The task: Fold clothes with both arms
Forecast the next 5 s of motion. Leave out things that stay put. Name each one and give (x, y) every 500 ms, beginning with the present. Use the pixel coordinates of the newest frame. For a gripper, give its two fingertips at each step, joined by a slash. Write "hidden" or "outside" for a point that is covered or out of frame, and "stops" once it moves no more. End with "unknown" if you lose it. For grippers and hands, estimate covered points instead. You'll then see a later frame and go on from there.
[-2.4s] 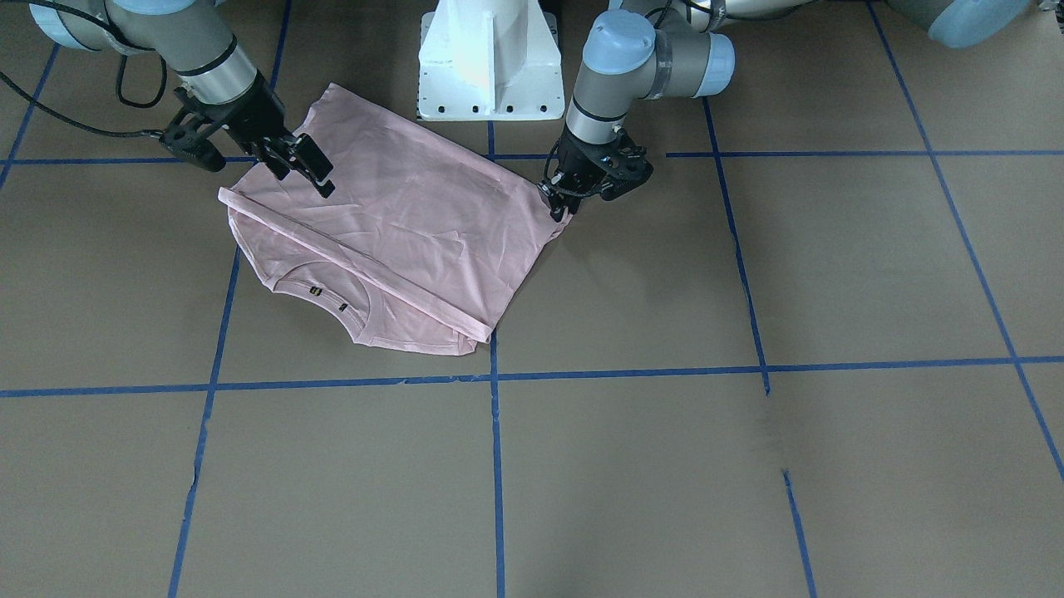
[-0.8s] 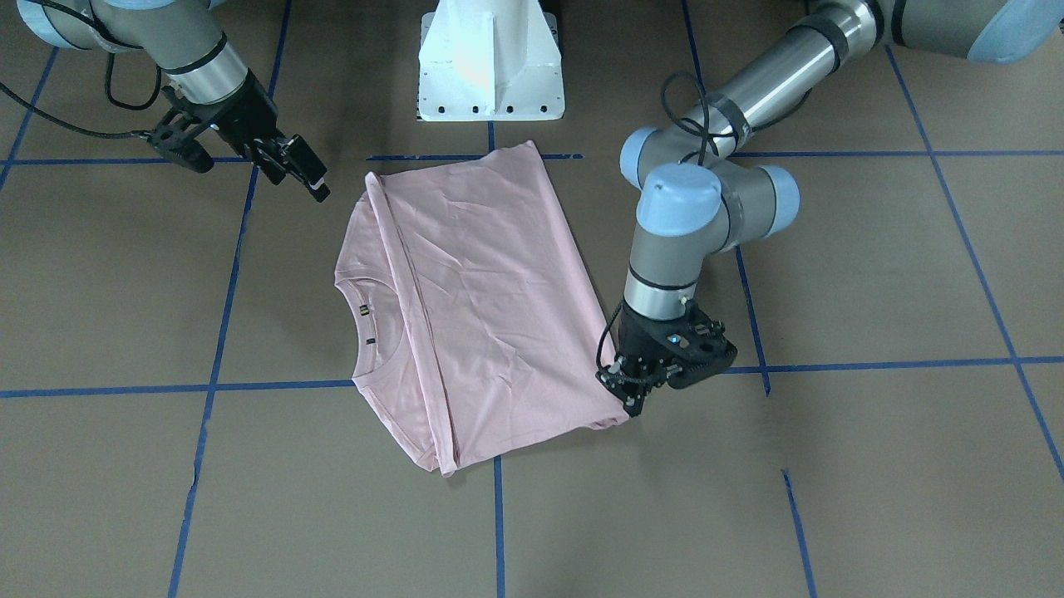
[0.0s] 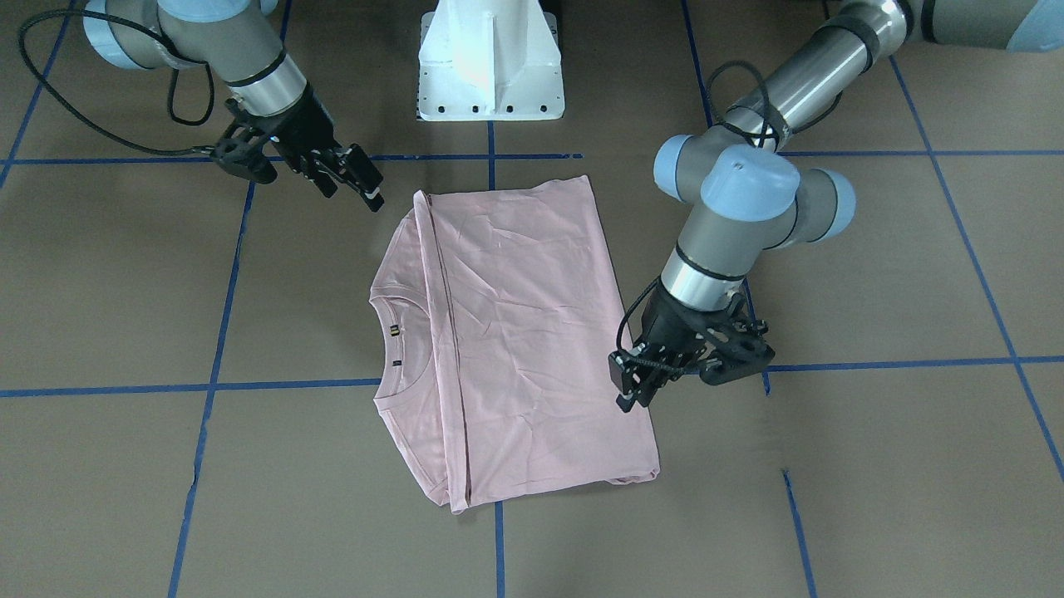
robot's left gripper: (639, 406)/(622, 411) (640, 353)/(623, 357) (637, 348)/(619, 353) (634, 346)/(617, 351) (634, 346)/(616, 350) (633, 345)/(615, 350) (598, 282)/(580, 287) (584, 206)/(565, 213) (597, 194)/(578, 202) stops
robot's right gripper: (380, 209)/(337, 197) (428, 224)/(387, 212) (434, 226)/(401, 214) (431, 231)/(399, 219) (428, 229)/(404, 220) (420, 223)/(418, 222) (422, 212)/(420, 212) stops

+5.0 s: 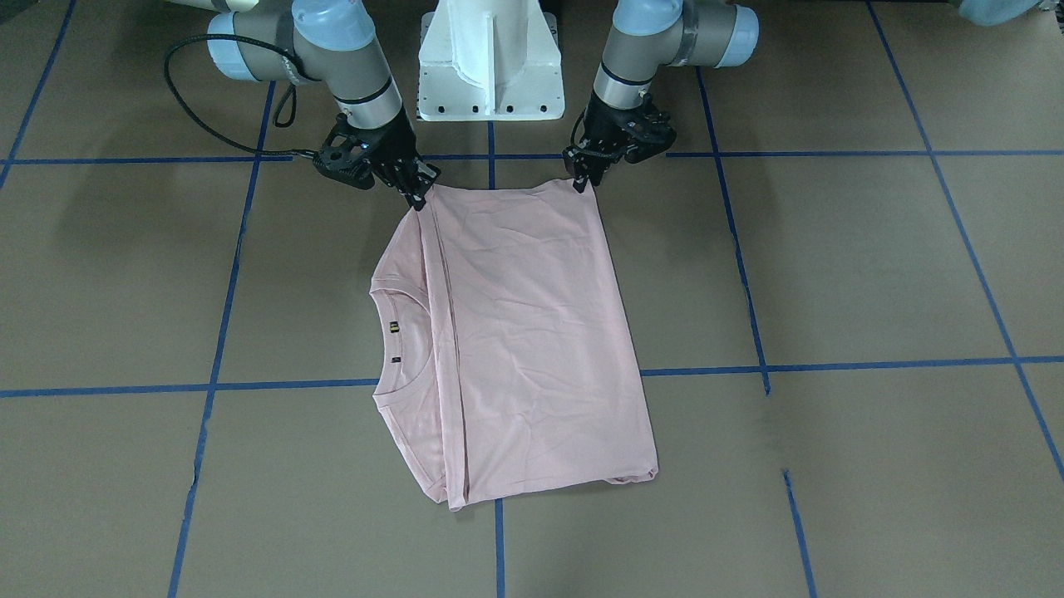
pink t-shirt: (507, 344) (496, 320) (486, 296) (480, 292) (478, 307) (476, 321) (476, 331) (478, 338) (478, 345) (472, 348) (467, 350)
robot's left gripper: (593, 187)/(575, 195) (585, 189)/(584, 190) (576, 170)/(576, 170) (565, 107)/(565, 107) (562, 134)/(561, 134) (566, 212)/(565, 212) (560, 272)/(560, 272) (570, 286)/(570, 287) (586, 307)/(586, 307) (625, 409)/(609, 416) (671, 415)/(620, 432)
robot's right gripper: (421, 209)/(419, 208) (421, 208)/(419, 208) (412, 188)/(410, 187) (394, 131)/(392, 130) (388, 188)/(386, 187) (379, 273)/(378, 272) (389, 325)/(387, 324) (399, 356)/(397, 355) (404, 388)/(402, 386) (406, 445)/(395, 437) (388, 477)/(335, 446)

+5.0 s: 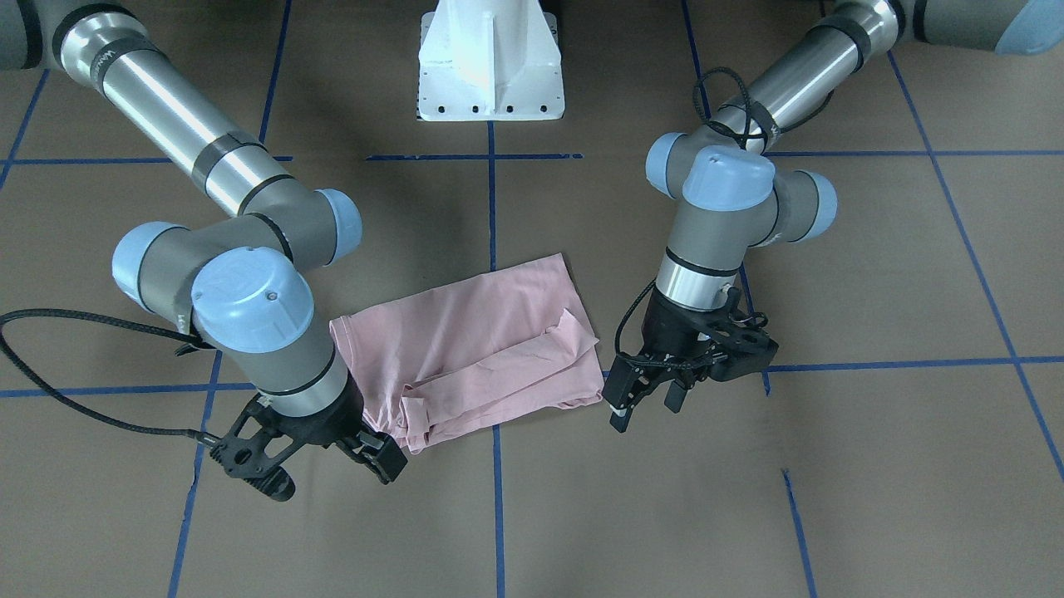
robot's left gripper: (670, 416)/(620, 433) (793, 363)/(734, 361) (991, 324)/(921, 307) outside/(1053, 235) outside outside outside outside stops
robot's right gripper: (388, 477)/(335, 446) (215, 455)/(154, 436) outside outside outside outside stops

